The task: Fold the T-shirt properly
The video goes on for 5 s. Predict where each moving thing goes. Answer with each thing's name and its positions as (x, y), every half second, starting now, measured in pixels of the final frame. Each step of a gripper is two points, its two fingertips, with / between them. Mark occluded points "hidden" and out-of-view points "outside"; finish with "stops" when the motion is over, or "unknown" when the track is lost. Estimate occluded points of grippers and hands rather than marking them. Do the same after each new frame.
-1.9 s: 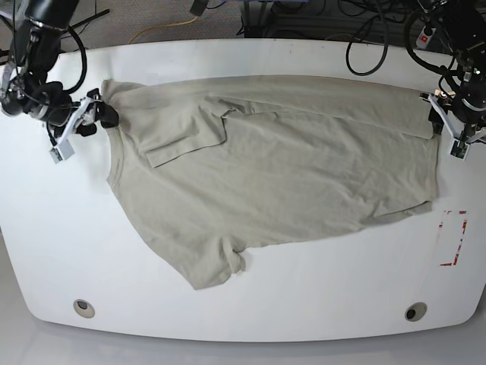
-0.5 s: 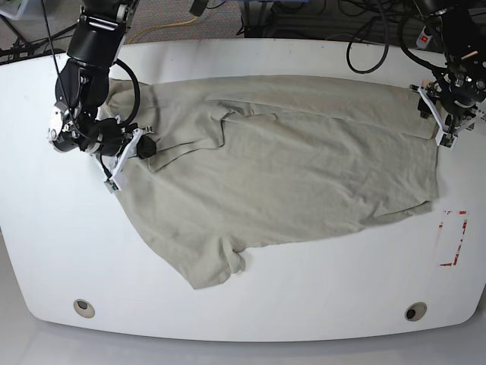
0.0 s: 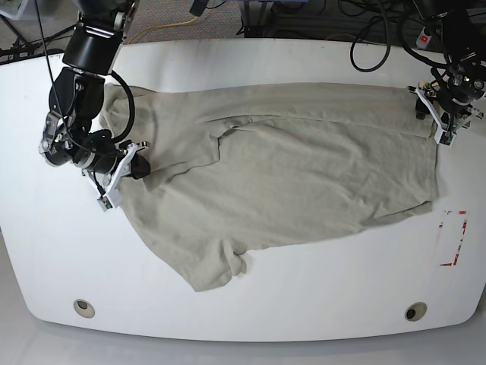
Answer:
beige T-shirt: (265, 167) (265, 169) (265, 172) (265, 173) (265, 173) (264, 161) (263, 148) (262, 142) stops
robot's left gripper: (440, 128)/(421, 121) (441, 128)/(421, 122) (441, 129)/(422, 122) (462, 130)/(441, 126) (451, 113)/(431, 109) (446, 112)/(435, 110) (448, 98)/(439, 96) (468, 110)/(448, 104) (478, 153)/(457, 148) (476, 171)/(455, 169) (474, 171)/(453, 169)
robot's right gripper: (146, 175)/(145, 175) (143, 193)/(142, 194) (123, 165)/(94, 170) (106, 110)/(76, 114) (124, 107)/(104, 109) (111, 97)/(110, 97) (108, 81)/(107, 81) (115, 95)/(89, 104) (112, 159)/(88, 162) (117, 209)/(93, 209) (142, 223)/(120, 219)

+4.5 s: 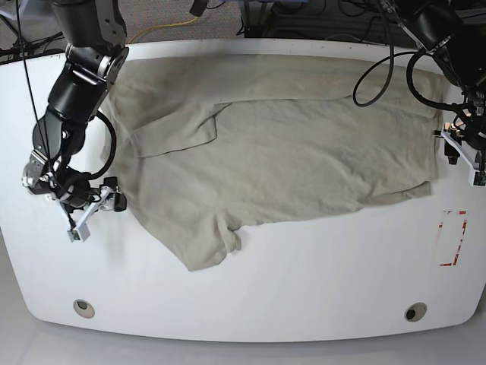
beige T-shirt: (262, 142) (262, 142) (263, 142) (263, 141) (263, 141) (263, 147) (263, 159) (255, 162) (238, 138) stops
robot's left gripper: (476, 171)/(455, 168) (474, 171)/(453, 168) (472, 176)/(450, 174) (462, 202)/(434, 205) (440, 200)/(413, 203) (422, 206)/(421, 206) (423, 238)/(421, 237) (429, 232)/(427, 232) (434, 186)/(432, 185) (425, 174)/(423, 174) (411, 212)/(386, 204)
robot's right gripper: (121, 210)/(97, 210) (144, 222)/(122, 219) (169, 226)/(154, 224) (165, 221)/(164, 221) (165, 221)/(164, 221) (165, 222)/(164, 222) (139, 244)/(138, 244) (115, 223)/(114, 223) (102, 172)/(101, 172) (120, 136)/(97, 140) (96, 165)/(70, 166)

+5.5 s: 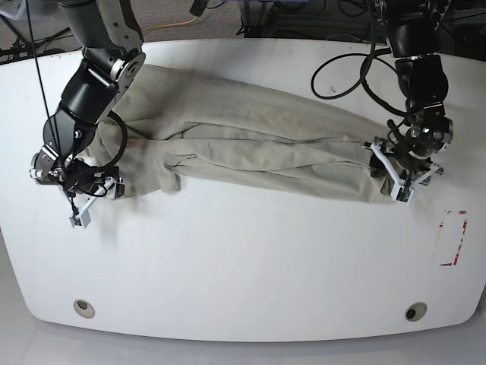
beige T-shirt: (238, 135) (238, 135) (238, 135) (238, 133) (239, 130) (240, 127) (242, 121) (243, 118) (244, 118) (249, 120) (256, 128)
robot's left gripper: (397, 189)/(374, 182) (425, 170)/(403, 165) (426, 165)/(403, 159) (431, 188)/(407, 181) (392, 196)/(370, 192) (405, 183)/(384, 180) (417, 177)/(396, 173) (419, 177)/(398, 173) (420, 174)/(399, 170) (425, 163)/(404, 160) (453, 145)/(431, 142)
robot's right gripper: (120, 191)/(98, 190) (133, 191)/(114, 188) (129, 184)/(128, 184) (98, 168)/(97, 168) (114, 134)/(114, 134) (122, 105)/(122, 105) (120, 86)/(119, 86) (100, 68)/(94, 68) (143, 94)/(125, 97) (144, 123)/(132, 123) (147, 138)/(136, 140)

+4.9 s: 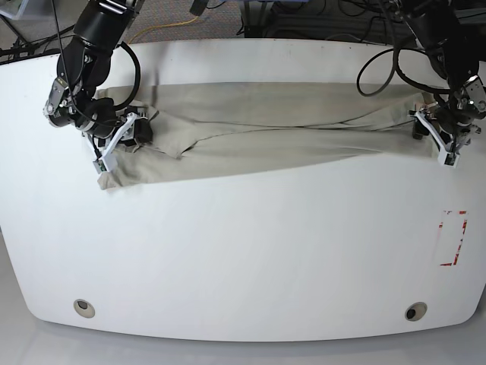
robot's left gripper: (441, 146)/(420, 142) (468, 130)/(447, 128) (456, 113)/(430, 114) (444, 123)/(419, 125) (424, 128)/(417, 129) (437, 129)/(432, 128) (385, 148)/(376, 144) (458, 138)/(430, 132) (460, 117)/(436, 117) (442, 117)/(420, 117) (434, 119)/(417, 118)
robot's right gripper: (145, 138)/(134, 139) (149, 138)/(138, 140) (149, 138)/(138, 140) (149, 138)/(138, 140) (149, 138)/(138, 139) (149, 138)/(138, 139) (150, 138)/(139, 139) (156, 137)/(144, 138) stops

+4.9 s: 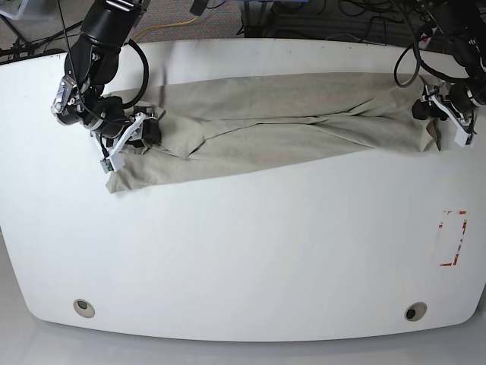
beige T-shirt: (260, 126) (261, 126) (258, 127) (246, 129) (228, 129) (221, 129) (223, 130) (221, 130) stops
robot's left gripper: (434, 119)/(417, 118) (427, 117)/(421, 117) (418, 111)/(417, 111) (335, 126)/(334, 125) (287, 137)/(286, 136) (272, 140)/(270, 138) (241, 159)/(221, 129) (305, 141)/(288, 115) (325, 127)/(307, 104) (324, 128)/(305, 105) (334, 128)/(316, 105)
robot's right gripper: (156, 136)/(145, 137) (156, 136)/(145, 137) (156, 136)/(145, 137) (156, 136)/(146, 137) (156, 136)/(145, 137) (156, 136)/(145, 137) (156, 138)/(145, 139) (148, 136)/(136, 137) (161, 144)/(139, 146) (101, 146)/(83, 140) (127, 149)/(111, 142)

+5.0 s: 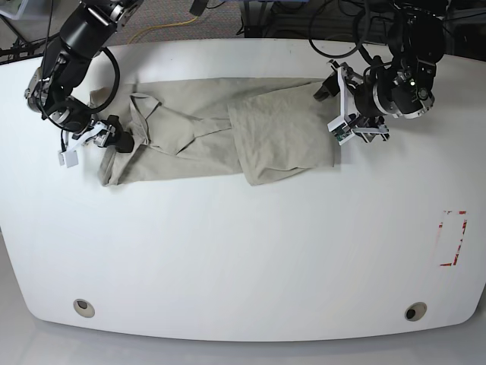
beige T-shirt: (219, 130) (229, 129) (231, 131) (241, 134) (271, 143) (285, 146) (296, 147) (312, 144) (341, 143) (364, 142) (365, 141)
robot's left gripper: (334, 128)/(316, 105) (358, 142)/(336, 123) (343, 132)/(322, 115) (341, 133)/(320, 116) (341, 132)/(321, 116) (340, 130)/(325, 118) (336, 126)/(330, 122) (366, 140)/(363, 137) (412, 138)/(408, 136) (417, 133)/(394, 124) (439, 129)/(414, 122)
robot's right gripper: (127, 149)/(111, 142) (146, 151)/(130, 146) (135, 142)/(134, 141) (154, 151)/(152, 151) (252, 173)/(251, 173) (286, 169)/(284, 170) (307, 174)/(299, 176) (313, 184)/(296, 188) (305, 142)/(289, 152) (322, 137)/(305, 150) (341, 144)/(323, 159)

